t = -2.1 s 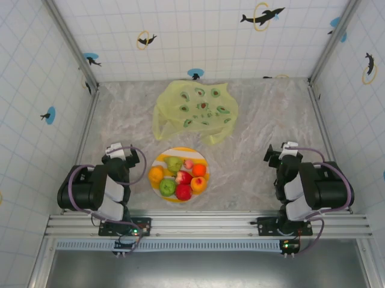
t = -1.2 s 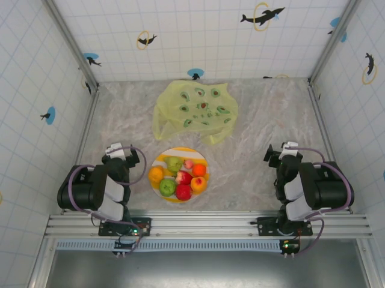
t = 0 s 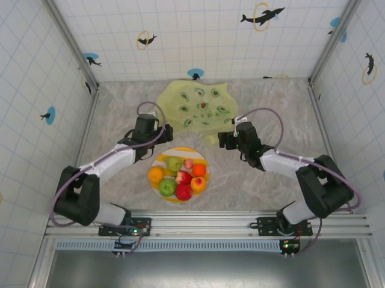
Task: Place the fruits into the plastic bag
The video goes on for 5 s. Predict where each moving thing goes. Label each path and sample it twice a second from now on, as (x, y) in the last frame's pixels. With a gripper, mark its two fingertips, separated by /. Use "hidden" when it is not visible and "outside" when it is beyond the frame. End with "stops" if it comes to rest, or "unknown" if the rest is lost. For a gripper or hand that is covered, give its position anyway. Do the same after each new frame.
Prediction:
yellow-green plastic bag: (196, 110) (196, 110) (192, 109) (203, 106) (225, 108) (233, 118) (232, 119) (233, 120) (234, 123) (236, 128) (235, 126)
robot's left gripper: (154, 133)/(171, 129) (155, 133)/(173, 135) (163, 133)/(166, 133) (172, 119)/(172, 119) (197, 105)/(197, 105) (207, 108)/(207, 108) (208, 111)/(208, 111) (208, 112)/(208, 112) (203, 111)/(209, 111) (171, 122)/(187, 122) (193, 137)/(207, 137)
robot's right gripper: (219, 134)/(237, 132) (214, 134)/(227, 135) (220, 132)/(221, 132) (231, 120)/(231, 120) (255, 130)/(255, 130) (241, 141)/(258, 135) (228, 130)/(247, 116) (228, 128)/(240, 117) (235, 119)/(236, 119) (241, 120)/(241, 120) (240, 118)/(240, 118)

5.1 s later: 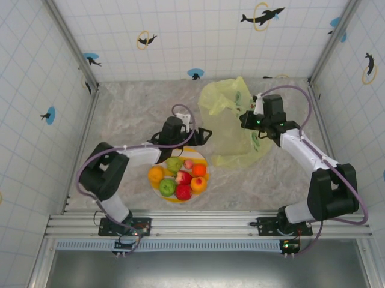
yellow-green plastic bag: (234, 125) (239, 121) (245, 116) (249, 118) (251, 138) (249, 139) stops
robot's left gripper: (198, 134)/(211, 133) (215, 122)/(215, 122) (217, 128)/(217, 128) (214, 134)/(216, 134) (203, 140)/(216, 142) (199, 138)/(217, 148) (223, 135)/(237, 151) (226, 126)/(235, 136) (225, 116)/(225, 116) (217, 118)/(217, 118) (212, 118)/(216, 120)
robot's right gripper: (240, 117)/(240, 118) (245, 113)/(245, 113) (270, 92)/(270, 92) (270, 94)/(271, 94) (256, 115)/(256, 115) (251, 115)/(252, 115) (247, 114)/(248, 114) (246, 117)/(246, 117) (251, 120)/(251, 120) (251, 116)/(251, 116) (249, 116)/(249, 116)

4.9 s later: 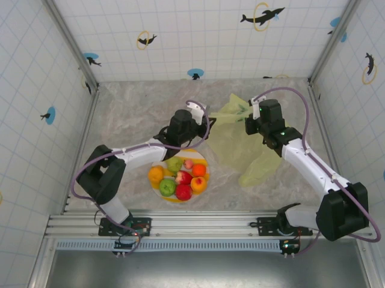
yellow-green plastic bag: (247, 140) (243, 138) (239, 137) (237, 136) (237, 136) (238, 136) (238, 136) (239, 135) (241, 134) (239, 134) (236, 133)
yellow-orange fruit: (156, 174) (156, 174) (156, 174) (156, 174) (156, 174) (156, 174) hidden hidden (226, 137) (228, 136) (229, 129)
robot's left gripper: (213, 118)/(216, 120) (197, 119)/(214, 127) (173, 123)/(192, 127) (145, 153)/(165, 148) (144, 170)/(163, 165) (146, 175)/(163, 172) (148, 175)/(161, 172) (162, 149)/(174, 148) (216, 139)/(228, 146) (225, 137)/(236, 145) (225, 125)/(235, 132)
robot's right gripper: (250, 116)/(250, 116) (243, 120)/(243, 120) (240, 117)/(240, 117) (238, 119)/(238, 119) (237, 123)/(237, 123) (237, 123)/(237, 123) (237, 123)/(237, 123) (237, 124)/(237, 124) (236, 117)/(236, 117) (234, 120)/(234, 120) (232, 117)/(233, 117)

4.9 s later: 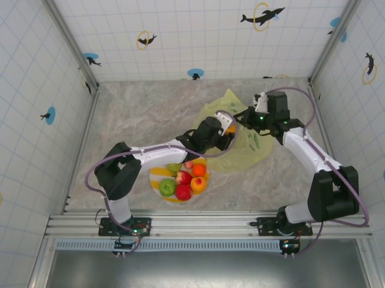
yellow-green plastic bag: (236, 133) (236, 132) (235, 135) (236, 137) (238, 139) (240, 140) (244, 138) (251, 138) (251, 133) (244, 130) (236, 133)
yellow-orange fruit: (229, 130) (229, 128) (231, 130) hidden hidden hidden hidden (243, 127) (241, 126) (237, 134) (250, 136)
robot's left gripper: (224, 128)/(235, 135) (228, 123)/(239, 130) (228, 124)/(242, 133) (224, 128)/(237, 137) (203, 139)/(216, 149) (191, 134)/(204, 138) (206, 136)/(207, 137) (210, 131)/(210, 131) (209, 119)/(209, 119) (209, 105)/(209, 105) (192, 115)/(196, 112)
robot's right gripper: (233, 117)/(233, 117) (233, 119)/(233, 119) (236, 121)/(236, 121) (240, 125)/(240, 125) (240, 129)/(240, 129) (241, 125)/(241, 125) (242, 122)/(242, 122) (255, 121)/(255, 121) (258, 115)/(258, 115) (257, 116)/(257, 116) (248, 119)/(248, 119)

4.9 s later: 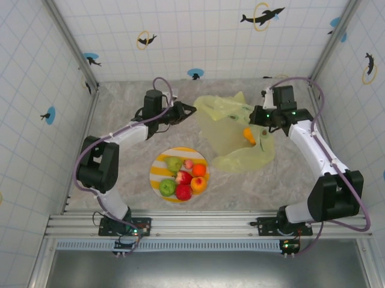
yellow-green plastic bag: (237, 133) (232, 137) (232, 140) stops
light green pear: (174, 164) (174, 164) (174, 164) (174, 164) hidden hidden hidden hidden hidden (212, 144) (226, 139)
robot's left gripper: (195, 111)/(196, 110) (172, 129)/(182, 126) (161, 158)/(177, 158) (164, 166)/(180, 164) (160, 165)/(176, 163) (161, 166)/(177, 164) (163, 164)/(179, 162) (166, 161)/(181, 159) (166, 153)/(178, 152) (205, 145)/(215, 150) (225, 142)/(234, 149)
robot's right gripper: (250, 116)/(250, 116) (245, 118)/(246, 118) (244, 122)/(244, 122) (243, 121)/(243, 122) (243, 121)/(243, 121) (243, 121)/(243, 121) stops

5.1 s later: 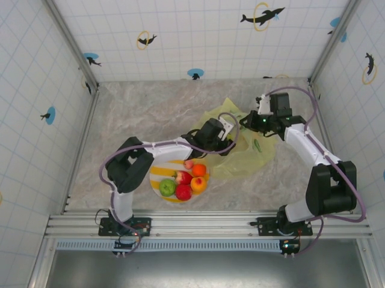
yellow-orange fruit: (250, 137) (253, 136) (255, 135) stops
light green pear: (229, 139) (230, 132) (233, 132) stops
green apple: (167, 187) (167, 187) (167, 187) (167, 187) (167, 187) (167, 187) (167, 187) (167, 187) (164, 184) (167, 171) (170, 159)
robot's left gripper: (226, 139)/(235, 145) (228, 132)/(238, 135) (227, 131)/(241, 135) (220, 129)/(233, 134) (191, 140)/(205, 143) (159, 165)/(177, 165) (157, 181)/(175, 181) (156, 184)/(173, 185) (155, 183)/(173, 184) (156, 185)/(169, 186) (164, 158)/(178, 158)
robot's right gripper: (240, 122)/(240, 122) (240, 121)/(240, 121) (243, 121)/(243, 121) (245, 121)/(246, 121) (245, 122)/(246, 122) (245, 124)/(245, 124) stops

